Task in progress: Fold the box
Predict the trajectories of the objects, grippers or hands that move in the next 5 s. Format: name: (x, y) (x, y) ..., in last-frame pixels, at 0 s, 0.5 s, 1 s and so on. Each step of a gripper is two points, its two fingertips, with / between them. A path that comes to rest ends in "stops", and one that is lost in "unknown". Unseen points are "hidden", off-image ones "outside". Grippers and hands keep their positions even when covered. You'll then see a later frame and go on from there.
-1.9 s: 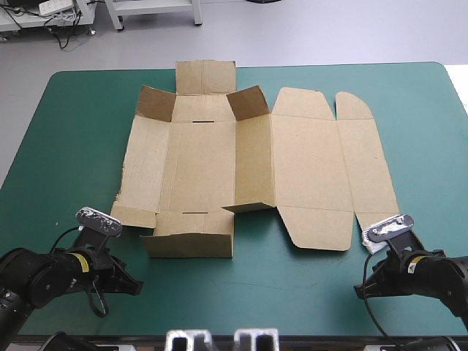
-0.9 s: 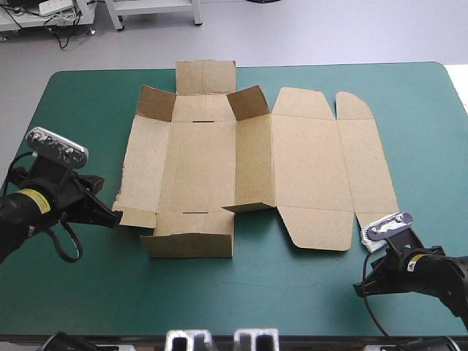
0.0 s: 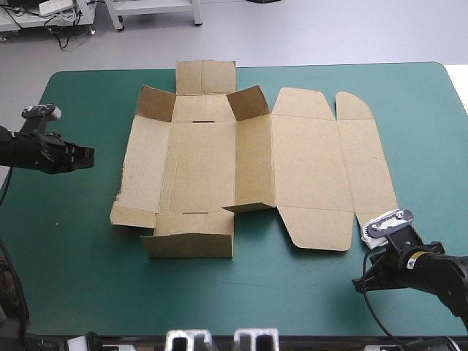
brown cardboard box: (252, 163) (252, 163) (252, 163) (254, 163) (267, 165) (269, 180) (254, 211) (246, 227) (238, 233) (235, 227) (231, 226)
left gripper: (93, 152)/(93, 159) (114, 168)/(109, 173) (132, 174)/(124, 181) (158, 179)/(147, 187) (170, 184)/(165, 189) (180, 175)/(179, 179) (188, 149)/(189, 154) (194, 135)/(195, 140) (196, 141)/(196, 146) (188, 132)/(188, 137) (185, 131)/(185, 136)
right gripper: (371, 261)/(372, 257) (369, 260)/(371, 257) (368, 260)/(369, 256) (367, 260)/(369, 256) (366, 260)/(368, 256) (368, 238)/(369, 234) (372, 186)/(374, 181) (372, 137)/(375, 132) (351, 123)/(353, 118) (319, 117)/(322, 114) (310, 134)/(313, 131)

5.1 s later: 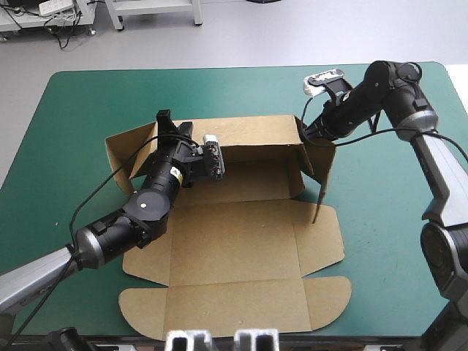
brown cardboard box: (230, 225) (228, 225) (227, 227) (227, 228) (226, 232) (229, 231) (244, 228) (245, 228) (244, 233) (245, 239) (265, 235)
left gripper: (184, 131)/(184, 136) (183, 132)/(183, 137) (183, 136)/(183, 141) (184, 140)/(184, 145) (187, 144)/(187, 149) (191, 141)/(191, 146) (205, 137)/(205, 142) (203, 140)/(204, 149) (197, 143)/(206, 177) (196, 144)/(212, 192) (190, 148)/(209, 192)
right gripper: (308, 137)/(311, 135) (304, 162)/(306, 158) (300, 182)/(301, 178) (296, 190)/(297, 187) (285, 195)/(296, 188) (277, 179)/(305, 153) (285, 166)/(314, 151) (287, 158)/(306, 150) (289, 157)/(295, 153) (287, 157)/(291, 154) (307, 150)/(311, 147)

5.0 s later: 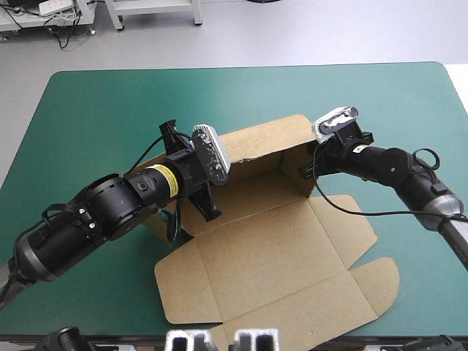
brown cardboard box: (264, 235) (275, 235) (284, 240) (287, 230) (283, 224) (282, 223) (281, 222) (283, 205) (287, 169) (279, 140) (283, 145)
left gripper: (192, 149)/(210, 192) (165, 133)/(188, 177) (118, 126)/(120, 134) (91, 125)/(92, 131) (94, 128)/(94, 133) (93, 128)/(94, 134) (94, 130)/(95, 135) (94, 129)/(95, 134) (91, 124)/(92, 130) (95, 121)/(96, 127) (142, 116)/(142, 123)
right gripper: (307, 150)/(311, 147) (313, 146)/(317, 143) (327, 152)/(330, 149) (317, 136)/(322, 133) (305, 136)/(311, 133) (305, 143)/(320, 136) (301, 156)/(322, 147) (311, 146)/(329, 136) (340, 99)/(350, 93) (356, 60)/(361, 57) (348, 69)/(353, 66)

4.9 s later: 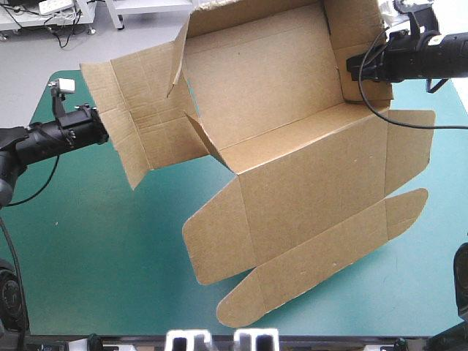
brown cardboard box: (278, 143) (297, 151) (285, 158) (272, 165) (261, 172) (260, 193) (258, 208) (251, 217) (244, 223) stops
left gripper: (129, 116)/(129, 123) (176, 116)/(177, 124) (180, 115)/(186, 125) (182, 117)/(192, 126) (179, 132)/(187, 131) (172, 147)/(181, 146) (171, 159)/(178, 158) (176, 162)/(181, 161) (179, 157)/(189, 158) (168, 140)/(185, 141) (134, 133)/(144, 130)
right gripper: (348, 66)/(352, 62) (349, 79)/(354, 76) (328, 89)/(333, 86) (307, 98)/(312, 95) (292, 105)/(297, 103) (290, 125)/(295, 123) (290, 140)/(295, 139) (291, 154)/(296, 152) (287, 162)/(300, 160) (283, 154)/(306, 148) (290, 138)/(310, 129)

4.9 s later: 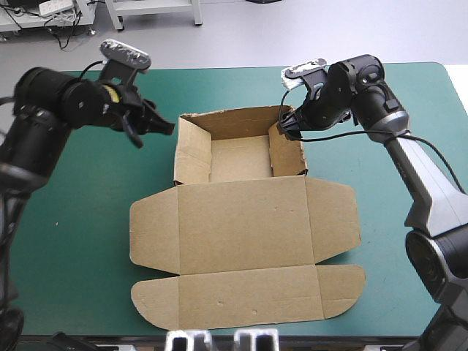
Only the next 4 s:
brown cardboard box: (244, 224) (244, 224) (250, 222) (288, 214) (326, 201) (364, 189) (395, 179) stops
left gripper: (143, 113)/(155, 110) (108, 183)/(113, 185) (79, 240)/(79, 246) (77, 239)/(77, 244) (76, 237)/(76, 242) (75, 234)/(75, 239) stops
right gripper: (290, 134)/(312, 124) (288, 148)/(305, 142) (289, 155)/(302, 152) (314, 134)/(319, 132) (367, 129)/(372, 128) (421, 124)/(425, 124) (456, 115)/(462, 116) (417, 88)/(429, 85) (388, 67)/(404, 62)

